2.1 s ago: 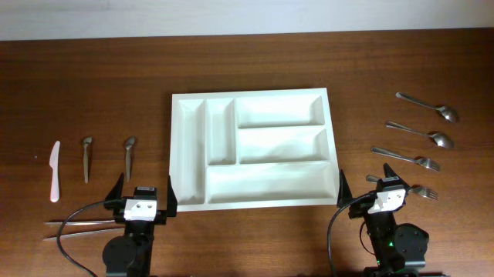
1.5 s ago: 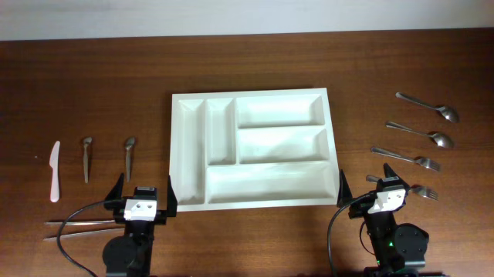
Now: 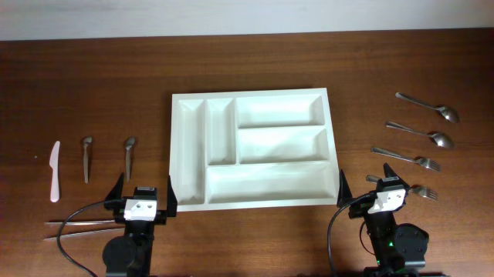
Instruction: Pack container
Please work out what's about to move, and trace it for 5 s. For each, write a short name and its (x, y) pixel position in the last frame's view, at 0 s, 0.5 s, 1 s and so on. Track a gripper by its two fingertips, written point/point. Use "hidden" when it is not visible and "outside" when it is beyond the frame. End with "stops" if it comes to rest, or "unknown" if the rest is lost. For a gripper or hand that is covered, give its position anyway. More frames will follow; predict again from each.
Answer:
robot's right gripper: (342, 171)/(383, 165) (345, 169)/(387, 163) (396, 160)/(448, 167) (407, 123)/(462, 129) (452, 144)/(482, 186) (440, 148)/(443, 191) (440, 161)/(437, 196) (424, 174)/(422, 207) (414, 168)/(412, 201) stops

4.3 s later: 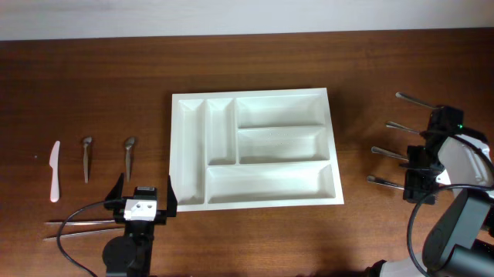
metal fork: (404, 187) (404, 187) (404, 187) (404, 187) (402, 189) (401, 190) (394, 186) (366, 156) (337, 125) (302, 132) (293, 143)
robot's right gripper: (413, 168)/(411, 201) (413, 171)/(410, 204) (409, 176)/(407, 208) (409, 174)/(406, 206) (409, 177)/(407, 201) (407, 190)/(407, 191) (413, 185)/(413, 185) (407, 125)/(407, 125) (337, 126)/(338, 127) (301, 135)/(302, 137) (296, 144)/(297, 146)

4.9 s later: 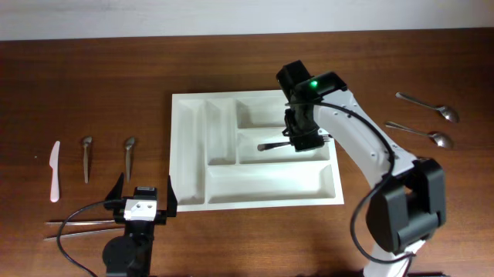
metal fork: (296, 142) (283, 148) stops
metal fork: hidden (407, 158) (407, 158) (407, 158) (407, 158) (407, 158) (407, 158) (406, 160) (405, 167) (403, 138) (342, 131)
robot's right gripper: (298, 142)/(298, 144) (294, 143)/(295, 147) (341, 112)/(348, 144) (414, 130)/(412, 162) (410, 147)/(408, 178) (405, 154)/(404, 184) (403, 150)/(402, 181) (401, 156)/(401, 173) (400, 168)/(400, 168) (408, 133)/(408, 133) (319, 129)/(319, 130)

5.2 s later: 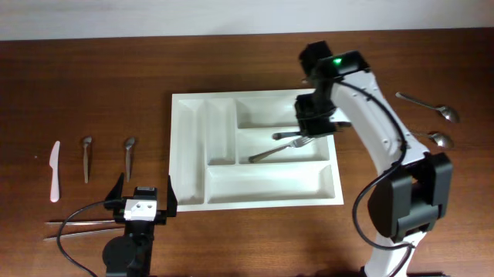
metal fork: (283, 148) (282, 150) (278, 157) stops
metal fork: (312, 131) (288, 136) (286, 147) stops
robot's right gripper: (301, 132)/(301, 134) (278, 133)/(279, 137) (284, 117)/(293, 145) (383, 99)/(388, 133) (424, 107)/(424, 140) (423, 123)/(423, 153) (422, 126)/(422, 155) (422, 129)/(422, 158) (420, 126)/(420, 154) (419, 130)/(419, 152) (419, 138)/(419, 152)

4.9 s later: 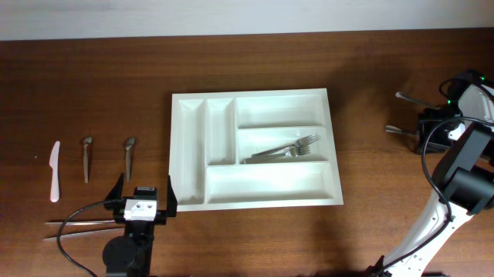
large metal spoon: (421, 137) (421, 142) (422, 139) (419, 111) (332, 101) (289, 111) (262, 119) (267, 119) stops
robot's right gripper: (418, 136)/(419, 153) (419, 142)/(419, 150) (419, 147)/(419, 148) (414, 107)/(414, 107) (321, 101)/(321, 102) (290, 99)/(290, 102) (294, 94)/(296, 101) (291, 80)/(297, 92) (352, 61)/(367, 92) (448, 59)/(448, 94) (440, 79)/(436, 111)

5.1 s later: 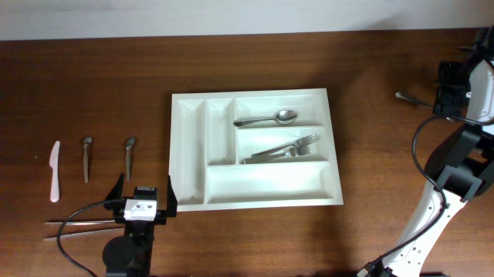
large metal spoon: (430, 107) (430, 107) (430, 107) (430, 107) (428, 112) (429, 118) (422, 115) (369, 107) (315, 99) (291, 101) (275, 114)
robot's right gripper: (441, 80)/(437, 112) (443, 93)/(439, 123) (435, 98)/(430, 126) (431, 105)/(428, 132) (428, 110)/(427, 132) (427, 118)/(427, 123) (431, 109)/(431, 110) (384, 86)/(384, 86) (309, 95)/(309, 95) (288, 100)/(288, 102) (286, 92)/(290, 108)

